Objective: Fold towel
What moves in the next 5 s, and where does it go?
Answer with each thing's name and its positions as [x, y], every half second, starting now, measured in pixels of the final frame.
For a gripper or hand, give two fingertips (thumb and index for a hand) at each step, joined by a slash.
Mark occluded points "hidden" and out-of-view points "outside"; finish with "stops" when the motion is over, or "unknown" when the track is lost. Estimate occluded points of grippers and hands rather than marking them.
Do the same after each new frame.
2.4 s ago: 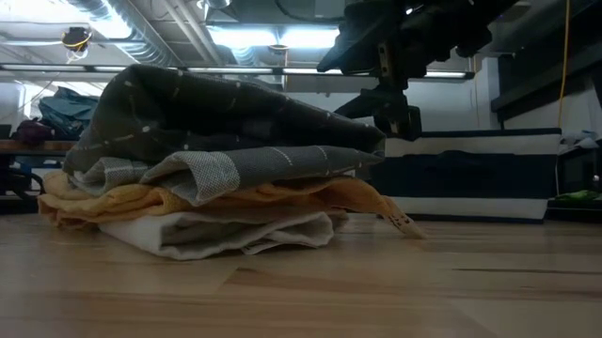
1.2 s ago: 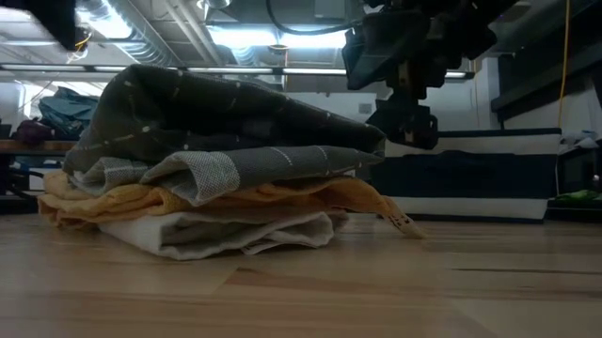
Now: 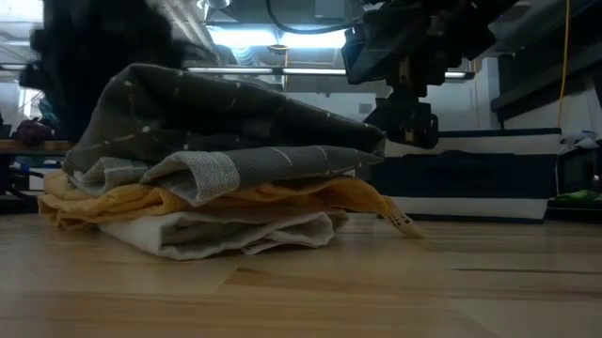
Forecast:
grey checked towel: [224, 134] [200, 144] [196, 146] [196, 146] [196, 146] [196, 146] [196, 146] [196, 146] [196, 146] [199, 144] [198, 140]
yellow towel: [218, 197] [226, 189] stops
white towel: [221, 230] [207, 225] stops
robot's left gripper: [91, 145]/[91, 144] [180, 181]/[181, 181] [203, 104]/[204, 104] [144, 105]/[145, 104] [133, 151]/[150, 145] [165, 185]/[185, 172] [158, 177]/[176, 162] [169, 155]/[187, 137] [175, 161]/[193, 146] [186, 185]/[205, 171] [167, 204]/[186, 194]
robot's right gripper: [348, 84]/[359, 130] [344, 89]/[356, 133] [355, 90]/[367, 135] [399, 87]/[409, 121] [407, 106]/[422, 139] [357, 132]/[384, 165] [325, 116]/[352, 152] [320, 128]/[349, 162] [306, 125]/[333, 160] [311, 154]/[342, 185] [317, 165]/[350, 194]

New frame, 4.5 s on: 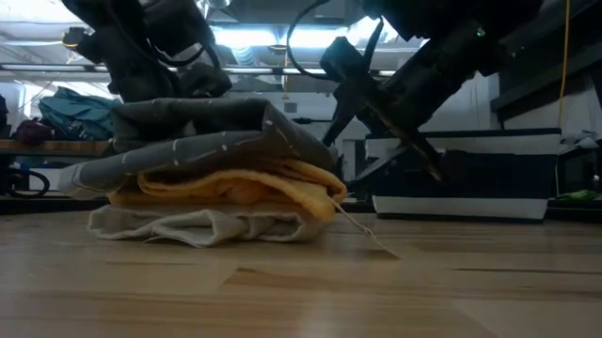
grey checked towel: [199, 144] [198, 140] [186, 143] [189, 140] [178, 142] [173, 144] [173, 104] [219, 62] [287, 48] [335, 58] [378, 71]
yellow towel: [229, 187] [227, 184] [220, 188] [225, 187] [212, 186] [209, 187] [216, 140] [249, 89] [306, 76] [352, 87] [394, 102]
white towel: [206, 224] [205, 224] [201, 224] [204, 224] [202, 222] [203, 222] [222, 183] [264, 122] [323, 99] [370, 104] [414, 113]
robot's left gripper: [186, 185]/[205, 171] [167, 204]/[186, 194] [167, 208]/[186, 198] [180, 232]/[201, 219] [190, 227]/[206, 215] [203, 216]/[206, 213] [217, 172]/[219, 169] [246, 109]/[248, 106] [306, 41]/[308, 38] [370, 44]/[371, 41] [407, 40]/[409, 38]
robot's right gripper: [311, 154]/[342, 185] [317, 165]/[350, 194] [298, 193]/[331, 224] [293, 195]/[326, 225] [267, 194]/[296, 227] [263, 189]/[275, 204] [259, 142]/[265, 152] [276, 87]/[281, 97] [324, 56]/[329, 64] [378, 72]/[385, 78] [415, 75]/[422, 79]

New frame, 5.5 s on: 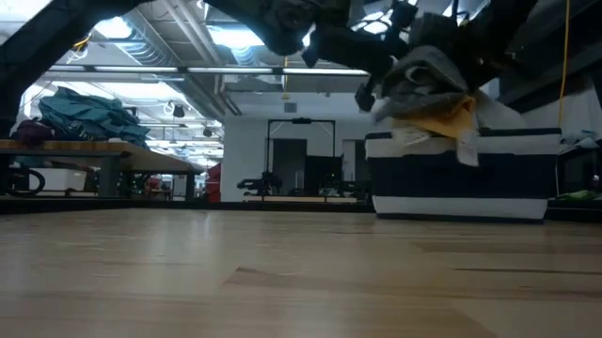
grey checked towel: [421, 84] [431, 110] [440, 136] [442, 139] [442, 141] [444, 141] hidden hidden hidden hidden hidden
navy and white striped fabric basket: [463, 176] [473, 175] [483, 174] [483, 174] [475, 170] stops
robot's left gripper: [421, 62]/[422, 59] [416, 92]/[417, 90] [410, 142]/[413, 139] [405, 136]/[413, 128] [402, 148]/[411, 140] [404, 146]/[413, 139] [401, 154]/[411, 148] [399, 124]/[407, 119] [411, 102]/[419, 95] [408, 137]/[416, 133] [406, 159]/[414, 156]
robot's right gripper: [437, 96]/[444, 99] [452, 133]/[460, 135] [471, 173]/[479, 175] [467, 174]/[489, 177] [446, 140]/[471, 148] [437, 98]/[458, 110] [423, 125]/[445, 133] [437, 131]/[460, 135] [418, 121]/[439, 130] [400, 145]/[421, 153] [421, 168]/[443, 170]

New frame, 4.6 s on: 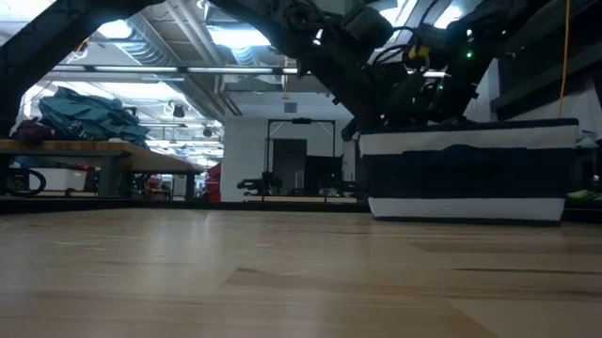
navy and white striped fabric basket: [468, 172] [472, 172] [474, 173] [474, 173] [478, 173] [483, 173] stops
robot's left gripper: [403, 147]/[412, 144] [407, 159]/[416, 156] [420, 135]/[429, 131] [433, 100]/[443, 93] [426, 41]/[435, 30] [423, 47]/[432, 37] outside outside [162, 32]/[160, 22] [170, 83]/[171, 78] [170, 117]/[171, 116]
robot's right gripper: [403, 153]/[424, 158] [425, 173]/[446, 174] [404, 138]/[424, 143] [418, 109]/[436, 120] [431, 158]/[450, 166] [427, 158]/[448, 166] [403, 29]/[415, 50] outside/[489, 9] [455, 43]/[450, 73] [441, 83]/[441, 106] [444, 145]/[450, 161]

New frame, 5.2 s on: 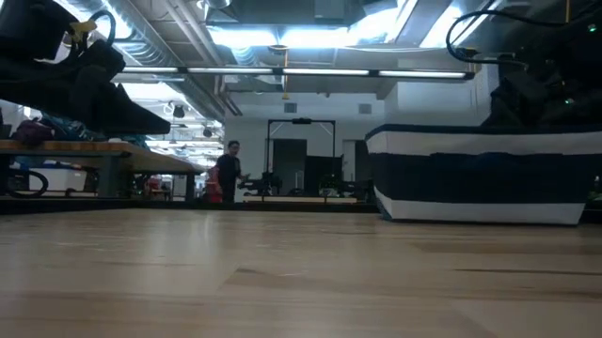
hand on the left: outside [250, 179]/[251, 182] [293, 175]/[295, 177] [313, 179]/[314, 183] [328, 188]/[328, 192] [310, 189]/[310, 192] [298, 191]/[297, 195] [302, 183]/[300, 187] [293, 178]/[291, 182] [290, 179]/[289, 182] [298, 186]/[297, 190]
hand on the right: [246, 176]/[248, 177] outside [303, 171]/[305, 173] [310, 170]/[313, 172] [316, 171]/[319, 173] [315, 184]/[317, 188] [315, 191]/[316, 194] [311, 186]/[312, 190] [313, 182]/[313, 185] [311, 182]/[311, 185] [306, 186]/[306, 189]
robot's left gripper: [167, 130]/[166, 128] [167, 131]/[166, 129] [167, 131]/[166, 129] [167, 131]/[166, 129] [166, 106]/[166, 102] [163, 88]/[163, 83] stops
robot's right gripper: [448, 152]/[452, 169] [448, 153]/[452, 170] [447, 117]/[449, 139] [454, 77]/[451, 103] stops

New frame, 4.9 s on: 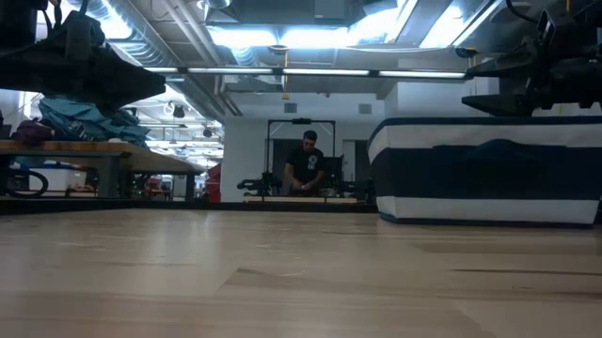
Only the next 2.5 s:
hand on the left: [301, 185]/[301, 189] [290, 189]/[288, 193] [299, 187]/[298, 191] [295, 188]/[294, 192] [291, 190]/[289, 193] [288, 191]/[286, 194]
hand on the right: [304, 186]/[304, 189] [311, 185]/[311, 189] [304, 187]/[304, 191] [309, 188]/[309, 192] [315, 189]/[315, 193] [319, 190]/[319, 193]

